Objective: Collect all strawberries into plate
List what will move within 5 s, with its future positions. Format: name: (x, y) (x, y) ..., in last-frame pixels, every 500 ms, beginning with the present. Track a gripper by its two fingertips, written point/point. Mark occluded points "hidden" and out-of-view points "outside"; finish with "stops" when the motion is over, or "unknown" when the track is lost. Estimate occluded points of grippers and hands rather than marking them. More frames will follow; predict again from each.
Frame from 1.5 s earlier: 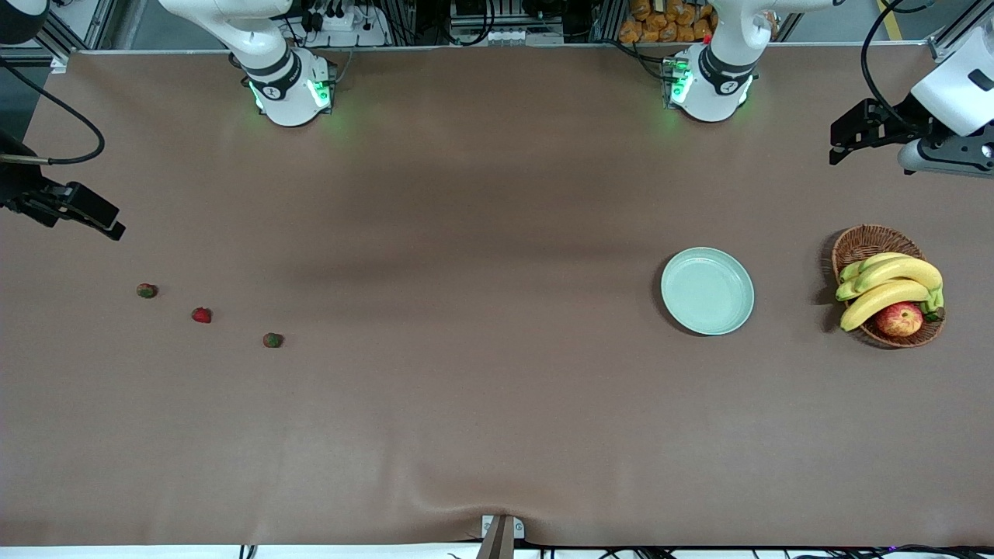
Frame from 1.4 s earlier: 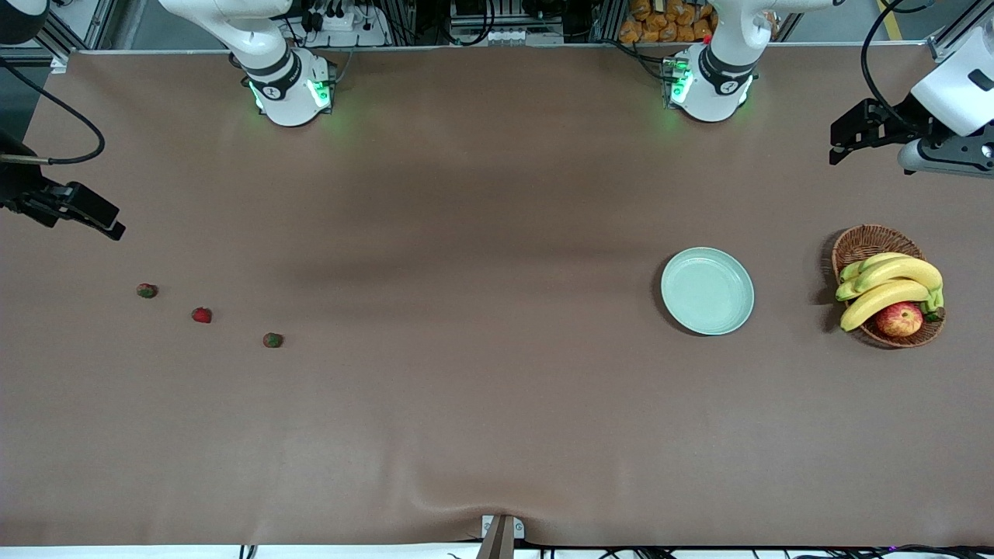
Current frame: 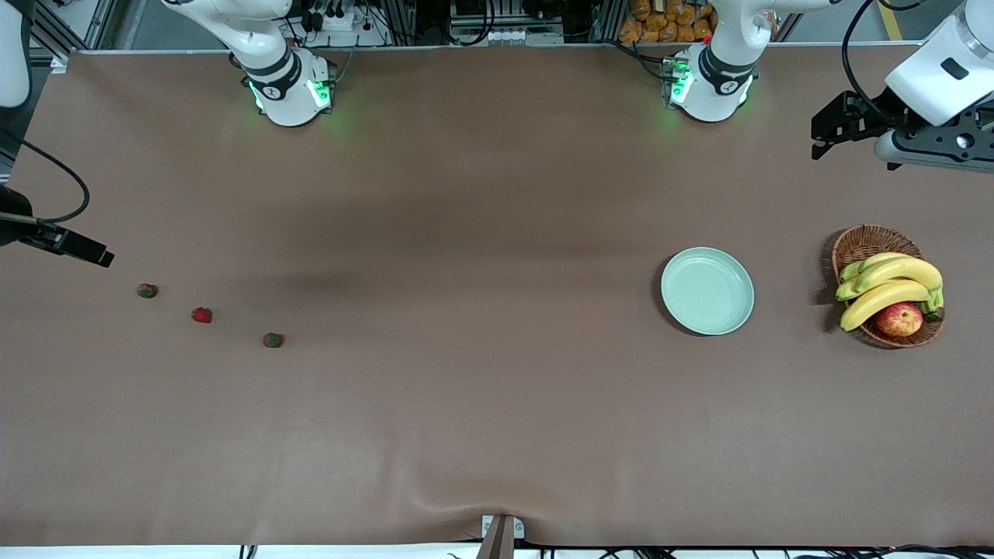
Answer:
dark red strawberry: (148, 290) (148, 290) (148, 290) (148, 290) (148, 290) (148, 290) (148, 290) (147, 291) (144, 294) (157, 298) (243, 298)
robot's left gripper: (816, 155)/(885, 164) (810, 154)/(880, 164) (807, 159)/(876, 169) (807, 162)/(875, 171) (809, 164)/(877, 172) (825, 172)/(893, 178) (827, 174)/(894, 180) (835, 178)/(902, 182) (835, 178)/(901, 182) (833, 181)/(899, 185) (825, 197)/(887, 201)
robot's right gripper: (56, 244)/(110, 261) (42, 251)/(93, 268) (35, 262)/(82, 274) (54, 274)/(97, 283) (99, 276)/(138, 284) (119, 280)/(152, 287) (138, 284)/(158, 289) (141, 285)/(156, 288) (137, 289)/(149, 291) (156, 289)/(169, 293) (233, 289)/(244, 297)

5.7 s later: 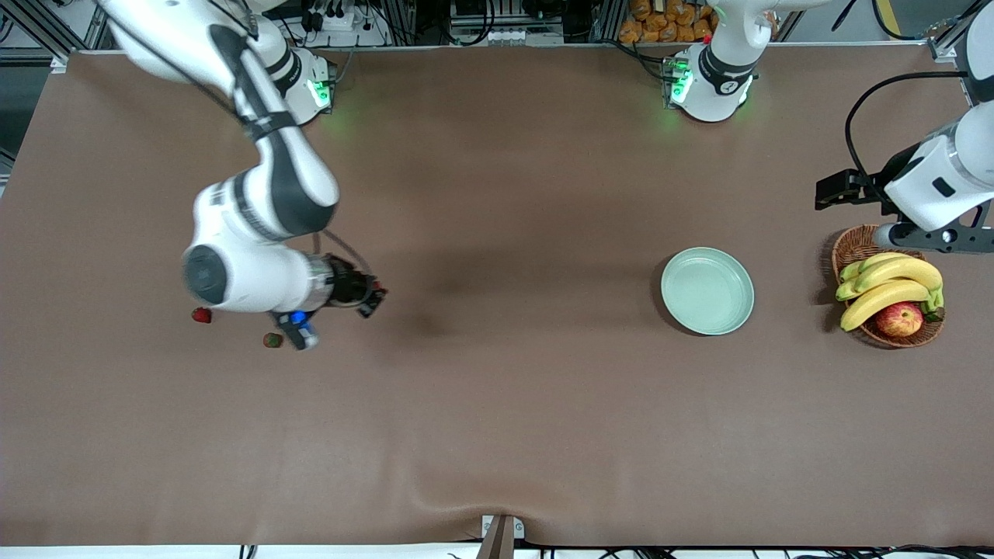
dark red strawberry: (373, 297) (442, 287) (502, 280) (511, 279) (511, 279) (511, 279) (511, 279) hidden hidden hidden hidden
robot's left gripper: (819, 205)/(880, 209) (812, 224)/(872, 229) (778, 256)/(832, 258) (767, 204)/(821, 207) (719, 232)/(775, 230) (617, 265)/(669, 260) (539, 288)/(586, 291) (497, 273)/(537, 280) (495, 280)/(533, 288) (489, 275)/(526, 281) (494, 275)/(526, 280)
robot's right gripper: (375, 281)/(384, 292) (454, 270)/(462, 282) (502, 267)/(508, 278) (515, 272)/(521, 283) (511, 266)/(529, 298) (478, 282)/(497, 319) (382, 305)/(411, 339) (293, 322)/(331, 344) (237, 338)/(278, 350) (240, 336)/(277, 345) (253, 336)/(275, 341)

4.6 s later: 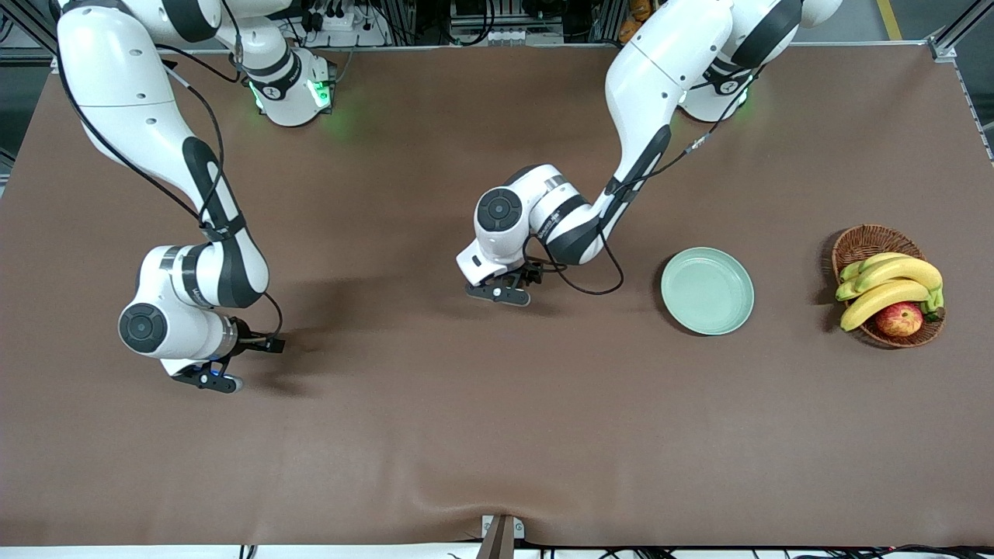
dark strawberry with green leaves: (273, 340) (273, 340) (273, 340) (273, 340) (330, 328) (389, 316) (447, 303) (482, 296) (503, 292) stops
robot's left gripper: (490, 275)/(526, 281) (498, 275)/(524, 280) (507, 279)/(520, 280) (589, 324)/(603, 319) (687, 329)/(699, 321) (720, 303)/(732, 296) (713, 301)/(740, 288) (693, 310)/(734, 292) (633, 316)/(671, 292) (600, 332)/(632, 303) (541, 323)/(569, 292)
robot's right gripper: (244, 336)/(278, 344) (255, 336)/(275, 341) (260, 338)/(273, 341) (264, 335)/(276, 338) (289, 329)/(302, 334) (360, 312)/(372, 320) (442, 291)/(452, 301) (495, 284)/(504, 294) (499, 285)/(510, 296) (480, 284)/(505, 314) (421, 295)/(450, 328)

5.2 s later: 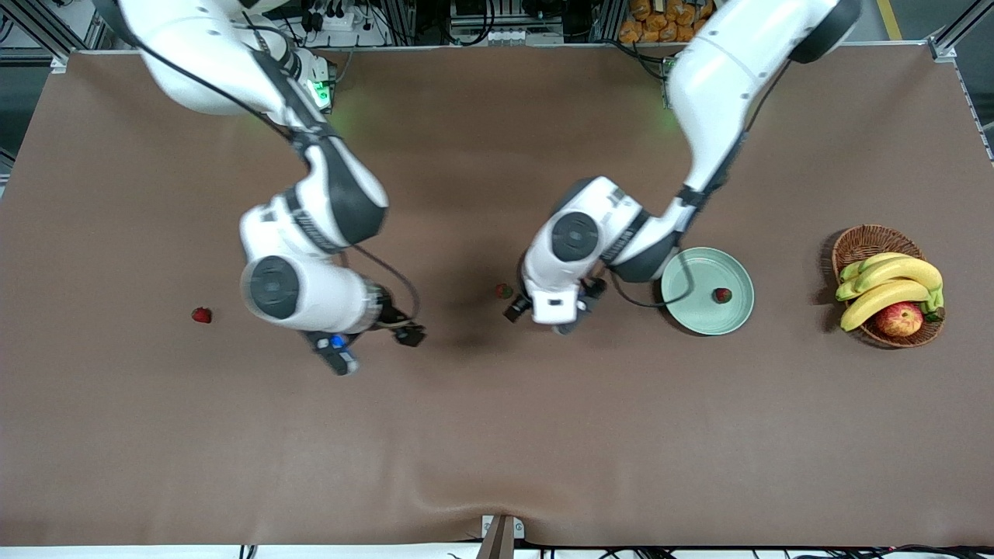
dark strawberry with green leaves: (503, 290) hidden hidden hidden hidden hidden hidden hidden hidden (690, 286) (690, 286)
bright red strawberry: (202, 315) hidden (202, 315) (202, 315) (202, 315) (202, 315) (201, 315) (209, 314) (252, 316) (304, 315) (383, 305)
robot's left gripper: (514, 312)/(541, 281) (491, 304)/(515, 274) (492, 303)/(516, 274) (495, 296)/(508, 280) (507, 312)/(515, 301) (607, 334)/(614, 321) (669, 302)/(678, 291) (693, 290)/(704, 282) (681, 292)/(702, 280) (681, 306)/(717, 286) (669, 312)/(708, 294)
robot's right gripper: (385, 297)/(417, 329) (268, 299)/(308, 324) (185, 319)/(227, 332) (178, 319)/(217, 328) (178, 308)/(215, 317) (178, 309)/(205, 315) (192, 311)/(211, 315) (188, 310)/(202, 312) (230, 312)/(244, 317) (299, 306)/(312, 314) (381, 294)/(393, 304)

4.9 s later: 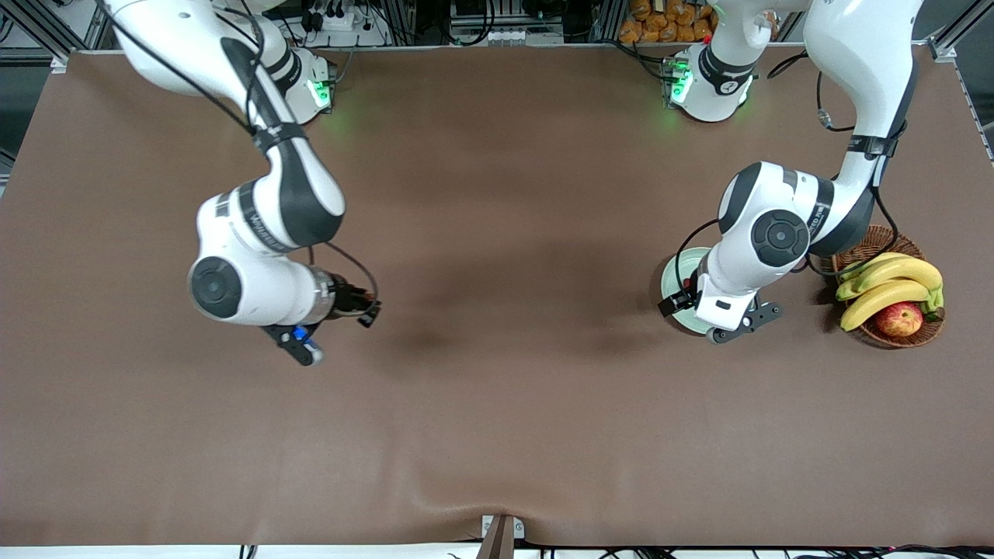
bright red strawberry: (368, 306) (445, 303) (480, 298) (491, 298) (491, 298) hidden hidden hidden hidden hidden hidden
robot's left gripper: (670, 311)/(709, 292) (666, 313)/(706, 295) (658, 314)/(699, 296) (635, 322)/(674, 301) (616, 341)/(651, 314) (553, 338)/(587, 314) (486, 308)/(524, 294) (477, 303)/(517, 297) (473, 305)/(511, 301) (479, 305)/(506, 302) (483, 304)/(496, 302)
robot's right gripper: (366, 294)/(378, 304) (446, 293)/(456, 304) (489, 290)/(498, 300) (490, 289)/(499, 300) (479, 286)/(504, 315) (431, 303)/(455, 338) (351, 321)/(380, 355) (277, 322)/(309, 355) (217, 318)/(255, 346) (152, 293)/(201, 308) (143, 234)/(194, 246)

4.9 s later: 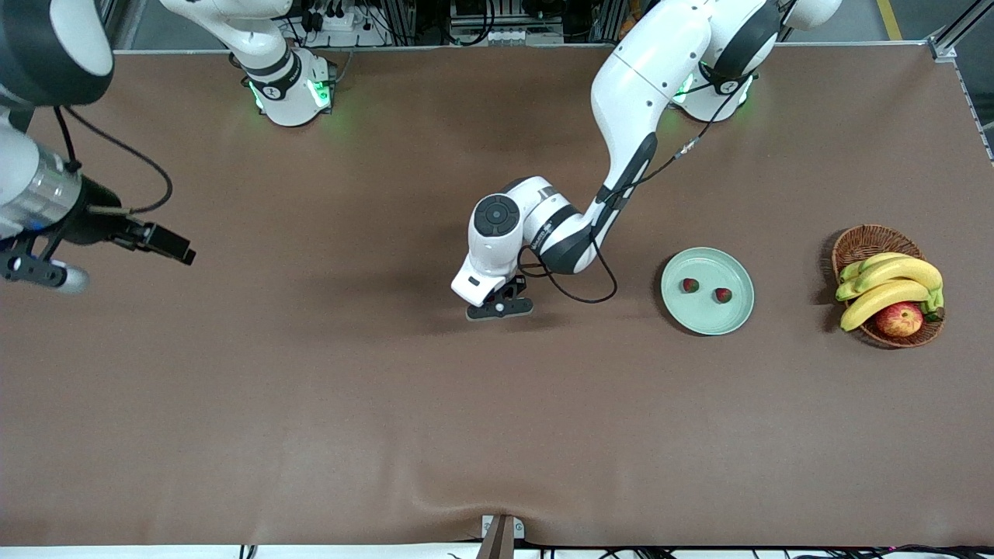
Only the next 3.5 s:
robot's left gripper: (484, 303)/(496, 302) (538, 337)/(551, 331) (650, 343)/(661, 334) (696, 325)/(705, 316) (695, 310)/(709, 295) (707, 318)/(739, 288) (750, 269)/(800, 249) (774, 206)/(838, 203)
robot's right gripper: (140, 244)/(191, 257) (136, 222)/(188, 230) (107, 234)/(162, 242) (100, 235)/(155, 244) (94, 235)/(152, 244) stops

